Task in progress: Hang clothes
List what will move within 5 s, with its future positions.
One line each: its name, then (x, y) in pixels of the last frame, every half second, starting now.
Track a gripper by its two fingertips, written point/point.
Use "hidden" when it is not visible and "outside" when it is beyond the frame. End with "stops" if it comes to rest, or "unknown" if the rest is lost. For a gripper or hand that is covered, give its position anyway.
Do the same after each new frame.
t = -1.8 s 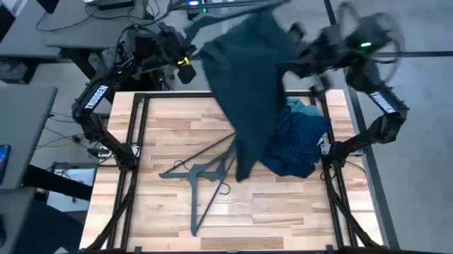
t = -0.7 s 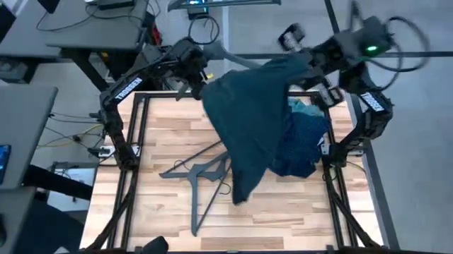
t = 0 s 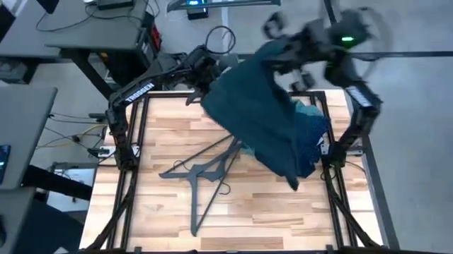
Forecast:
dark teal shirt: (253, 109) (289, 103) (325, 96) (335, 93) (305, 98) (275, 102) (271, 110) (280, 126) (280, 132) stops
grey clothes hanger: (234, 82) (233, 85) (232, 88) (229, 87) (222, 78) (214, 69) (200, 58) (202, 59) (208, 64) (212, 66) (217, 67)
left gripper: (216, 80)/(213, 85) (219, 84)/(216, 88) (222, 87)/(220, 91) (219, 85)/(216, 89) (204, 77)/(203, 80) (190, 68)/(190, 71) (173, 59)/(175, 62) (175, 59)/(177, 63) (181, 61)/(183, 64) (185, 60)/(187, 64) (188, 60)/(190, 63)
right gripper: (262, 61)/(263, 65) (325, 49)/(326, 54) (389, 38)/(389, 43) (403, 35)/(404, 40) (343, 46)/(344, 51) (284, 57)/(285, 61) (288, 73)/(289, 76) (295, 93)/(299, 96) (284, 116)/(291, 121) (281, 98)/(287, 102) (279, 80)/(282, 84)

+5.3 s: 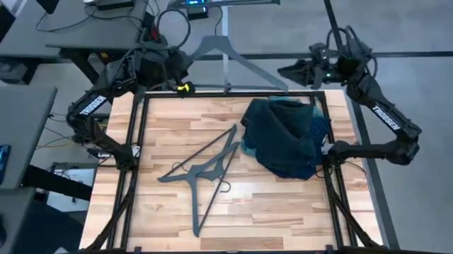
grey clothes hanger: (219, 68) (220, 65) (221, 61) (225, 39) (231, 12) (227, 8) (224, 8) stops
grey clothes hanger: (207, 183) (207, 183) (207, 183) (207, 183) (207, 183) (207, 183) (207, 183) (207, 183) (207, 183) (202, 173) (205, 140)
left gripper: (190, 59)/(192, 63) (190, 60)/(191, 64) (190, 61)/(191, 66) (179, 53)/(180, 63) (165, 44)/(168, 59) (165, 54)/(168, 70) (178, 84)/(179, 98) (198, 123)/(196, 136) (219, 162)/(213, 174) (214, 149)/(214, 155) (216, 121)/(218, 125)
right gripper: (277, 69)/(279, 73) (275, 69)/(276, 73) (272, 70)/(274, 73) (272, 47)/(273, 50) (272, 18)/(274, 21) (286, 29)/(284, 35) (289, 51)/(288, 59) (283, 73)/(286, 81) (276, 95)/(284, 103) (278, 95)/(286, 103) (265, 97)/(274, 104)

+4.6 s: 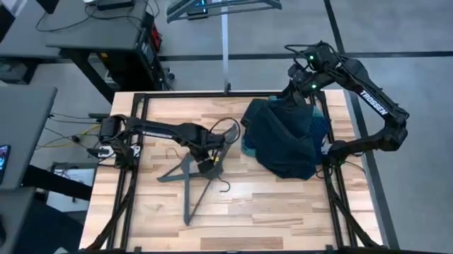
grey clothes hanger: (200, 170) (206, 133) (205, 128) (208, 125) (215, 104) (226, 57) (238, 9) (240, 11) (246, 8) (232, 9) (222, 10)
left gripper: (212, 146)/(214, 150) (217, 115)/(219, 119) (218, 110)/(220, 113) (220, 107)/(222, 112) (210, 95)/(212, 101) (183, 66)/(186, 76) (155, 37)/(160, 52) (161, 42)/(166, 59) (161, 42)/(166, 59) (162, 52)/(168, 68) (175, 92)/(179, 107)
right gripper: (278, 95)/(287, 103) (262, 97)/(271, 104) (249, 97)/(257, 106) (245, 98)/(250, 104) (250, 83)/(253, 86) (266, 42)/(268, 46) (281, 1)/(282, 5) (286, 1)/(288, 4) (292, 1)/(294, 6) (290, 13)/(290, 18) (298, 33)/(294, 41)

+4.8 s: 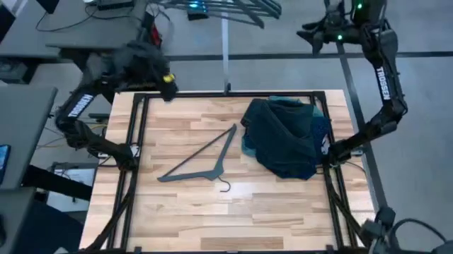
grey clothes hanger: (214, 9) (234, 12) (214, 11) (217, 10) (220, 9) (223, 10) stops
grey clothes hanger: (206, 160) (206, 160) (206, 160) (204, 161) (202, 161) (201, 193) (198, 226) (193, 231) stops
left gripper: (164, 66)/(171, 81) (190, 131)/(192, 145) (198, 167)/(195, 180) (203, 169)/(200, 179) (207, 171)/(205, 178) (201, 150)/(203, 156) (195, 125)/(197, 135) (193, 136)/(189, 150) (191, 167)/(182, 180) (192, 187)/(182, 199) (193, 207)/(183, 217)
right gripper: (302, 26)/(297, 33) (292, 44)/(290, 54) (284, 57)/(282, 67) (283, 60)/(281, 70) (281, 63)/(281, 73) (281, 66)/(280, 77) (281, 68)/(280, 79) (280, 70)/(279, 80) (278, 74)/(278, 84) (276, 79)/(276, 89) (273, 85)/(275, 94)

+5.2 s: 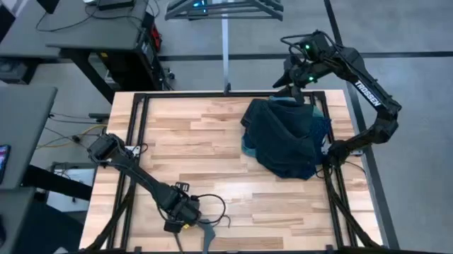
grey clothes hanger: (193, 231) (193, 231) (193, 229) (194, 221) (194, 201) (194, 193) (194, 192) (194, 192) (194, 192) (195, 191) (199, 188)
left gripper: (193, 214)/(183, 224) (189, 217)/(185, 222) (188, 214)/(185, 219) (184, 204)/(181, 209) (180, 179)/(178, 184) (187, 175)/(182, 184) (181, 190)/(174, 202) (178, 195)/(171, 207) (179, 195)/(172, 207) (181, 193)/(174, 205) (191, 193)/(185, 205)
right gripper: (273, 87)/(275, 96) (273, 87)/(275, 96) (273, 87)/(275, 96) (272, 85)/(273, 95) (271, 87)/(273, 97) (263, 104)/(270, 112) (238, 146)/(244, 153) (218, 169)/(220, 177) (207, 183)/(213, 192) (205, 188)/(210, 194) (207, 187)/(211, 192)

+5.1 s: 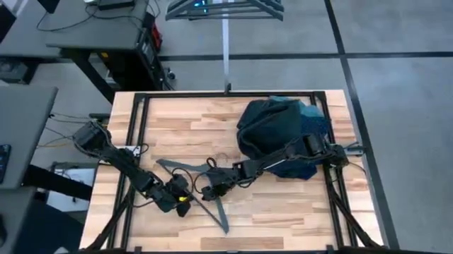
grey clothes hanger: (200, 187) (199, 184) (204, 181) (211, 160) (218, 122) (220, 112) (221, 109) (219, 96) (218, 86) (219, 81) (219, 79)
left gripper: (193, 193)/(187, 205) (194, 195)/(189, 204) (189, 188)/(189, 197) (181, 159)/(189, 168) (185, 111)/(187, 120) (188, 103)/(189, 111) (191, 105)/(192, 110) (184, 97)/(187, 103) (181, 90)/(184, 96) (181, 86)/(184, 91) (182, 85)/(185, 90)
right gripper: (207, 187)/(212, 191) (208, 187)/(213, 191) (218, 189)/(222, 192) (233, 168)/(237, 171) (247, 130)/(251, 133) (249, 117)/(254, 122) (248, 112)/(254, 118) (255, 92)/(258, 101) (261, 80)/(260, 92) (263, 83)/(264, 93) (267, 78)/(267, 89)

